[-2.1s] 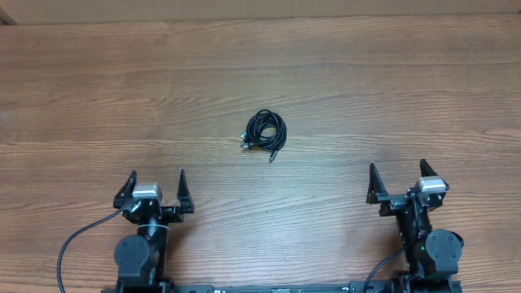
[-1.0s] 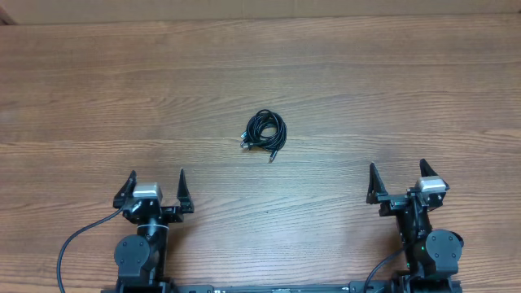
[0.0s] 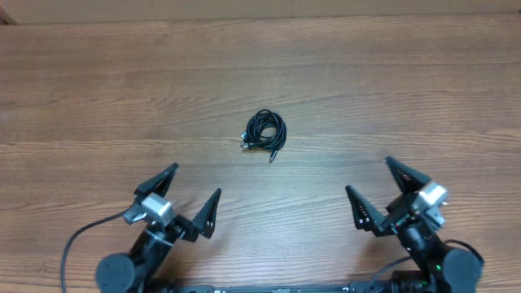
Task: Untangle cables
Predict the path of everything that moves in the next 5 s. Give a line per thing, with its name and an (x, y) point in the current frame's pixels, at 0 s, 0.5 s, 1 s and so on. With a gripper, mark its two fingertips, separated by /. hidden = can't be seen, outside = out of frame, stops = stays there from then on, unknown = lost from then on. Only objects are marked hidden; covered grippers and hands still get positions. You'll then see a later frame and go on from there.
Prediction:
long black cable: (265, 131) (265, 131) (265, 131) (265, 131) (265, 131) (266, 133) (269, 137) (265, 132) (291, 158) (272, 140) (274, 156)
black USB cable: (265, 133) (265, 133) (265, 133) (265, 133) (265, 133) (266, 134) (270, 138) (267, 133) (292, 160) (273, 141) (278, 159)
black USB cable: (265, 133) (265, 133) (265, 133) (265, 133) (265, 133) (267, 135) (271, 139) (268, 134) (293, 160) (274, 142) (278, 160)
robot's left gripper: (176, 164)/(217, 186) (165, 148)/(209, 165) (209, 132)/(237, 130) (205, 158)/(241, 148) (201, 153)/(238, 144) (202, 150)/(238, 140) (207, 145)/(242, 134) (212, 143)/(246, 128) (200, 151)/(236, 135) (218, 146)/(252, 134) (228, 142)/(228, 142)
robot's right gripper: (351, 185)/(386, 158) (363, 167)/(404, 151) (326, 141)/(343, 139) (278, 114)/(304, 121) (272, 117)/(294, 125) (276, 129)/(279, 130) (263, 120)/(263, 120) (260, 112)/(260, 112) (307, 131)/(307, 131) (263, 111)/(263, 111) (258, 118)/(258, 118)

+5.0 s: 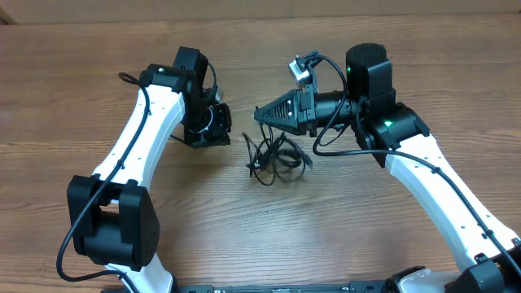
long black cable: (274, 156) (263, 151) (264, 153) (256, 165) (249, 156) (207, 122) (208, 113) (215, 97) (228, 88) (223, 69) (194, 82)
black USB cable: (278, 159) (265, 152) (268, 154) (260, 164) (260, 163) (209, 126) (233, 121) (238, 117) (235, 125) (229, 132) (227, 131)
black USB cable: (278, 160) (265, 153) (269, 155) (260, 166) (260, 166) (211, 129) (240, 143) (250, 148) stops
robot's left gripper: (228, 142)/(228, 142) (215, 147)/(249, 135) (225, 144)/(250, 133) (235, 147)/(235, 147) (213, 120)/(213, 120) (190, 73)/(191, 73) (208, 41)/(208, 41) (205, 41)/(205, 41) outside (192, 34)/(193, 33) outside
robot's right gripper: (258, 118)/(258, 118) (264, 121)/(264, 121) (256, 117)/(256, 117) (268, 131)/(268, 131) (304, 135)/(312, 139) (294, 128)/(328, 145) (295, 133)/(330, 148) (295, 136)/(330, 150) (296, 139)/(332, 154) stops

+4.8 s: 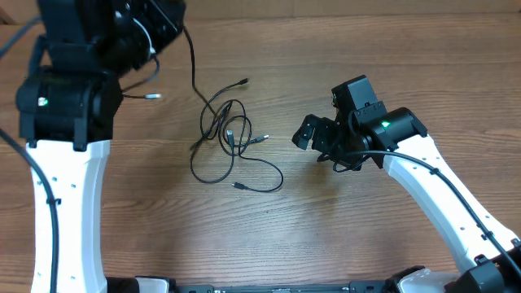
long black cable: (189, 85) (201, 79) (201, 77) (191, 62) (181, 47) (171, 33) (65, 90) (116, 67) stops
robot's left gripper: (179, 3)/(180, 2) outside outside outside (102, 2)/(102, 2) outside outside (80, 81)/(97, 68) (105, 83)/(137, 64) (82, 124)/(110, 97) (93, 118)/(113, 87)

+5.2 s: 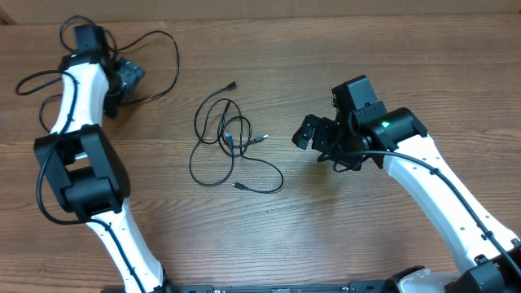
long black cable: (116, 67) (115, 67) (114, 68) (117, 57) (120, 43) (120, 39) stops
robot's left gripper: (115, 108)/(134, 80) (122, 118)/(137, 89) (130, 107)/(133, 100) (104, 54)/(104, 54) (116, 69)/(134, 50) (153, 72)/(167, 70) (159, 78)/(159, 78) (145, 54)/(163, 48) (194, 72)/(212, 65) (201, 113)/(237, 116) (222, 124)/(227, 124)
robot's right gripper: (297, 140)/(332, 155) (297, 141)/(332, 155) (297, 141)/(332, 155) (297, 140)/(332, 155) (297, 140)/(332, 155) (297, 140)/(332, 155) (297, 140)/(332, 155) (297, 141)/(332, 155) (283, 128)/(316, 142) (375, 133)/(400, 165) (358, 135)/(385, 164)

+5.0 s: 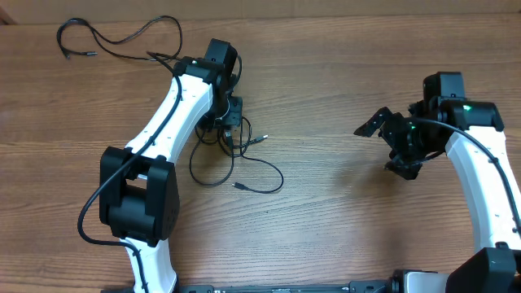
black USB cable: (222, 133) (264, 62) (232, 61) (164, 63) (38, 109) (57, 112) (73, 112) (83, 110) (84, 109) (84, 107) (79, 112)
black USB cable: (248, 151) (278, 83) (284, 74) stops
robot's left gripper: (222, 124)/(227, 124) (260, 30)/(261, 30) outside (87, 2)/(87, 1) outside (99, 98)/(99, 98) (140, 98)/(142, 99) (98, 86)/(137, 75) (84, 148)/(108, 122) (107, 130)/(107, 130) (56, 121)/(66, 112)
robot's right gripper: (358, 135)/(385, 164) (350, 136)/(378, 164) (347, 134)/(374, 162) (346, 136)/(374, 164) (346, 134)/(374, 162) (346, 129)/(373, 157) stops

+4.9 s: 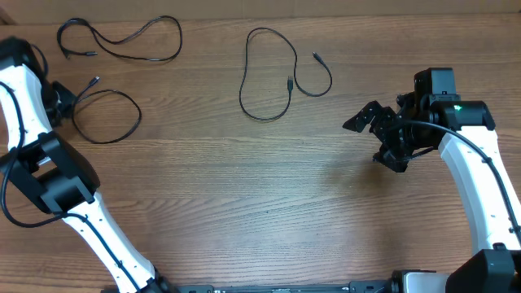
black USB cable: (282, 75) (282, 75) (282, 75) (282, 77) (240, 49) (151, 138) (64, 173) (71, 189) (55, 199) (61, 202) (72, 198)
robot's left gripper: (63, 124)/(68, 119) (118, 87)/(135, 73) (243, 40)/(277, 39) (245, 55)/(245, 55) outside (89, 32)/(89, 32) outside outside outside (25, 201)/(29, 192) (49, 180)/(63, 163)
robot's right gripper: (346, 128)/(373, 155) (347, 120)/(374, 146) (326, 140)/(357, 163) (326, 144)/(358, 167) (326, 142)/(357, 165) (326, 141)/(357, 164) (326, 142)/(357, 164) (326, 142)/(357, 164) (326, 142)/(357, 165) (325, 140)/(356, 162) (325, 138)/(356, 160)

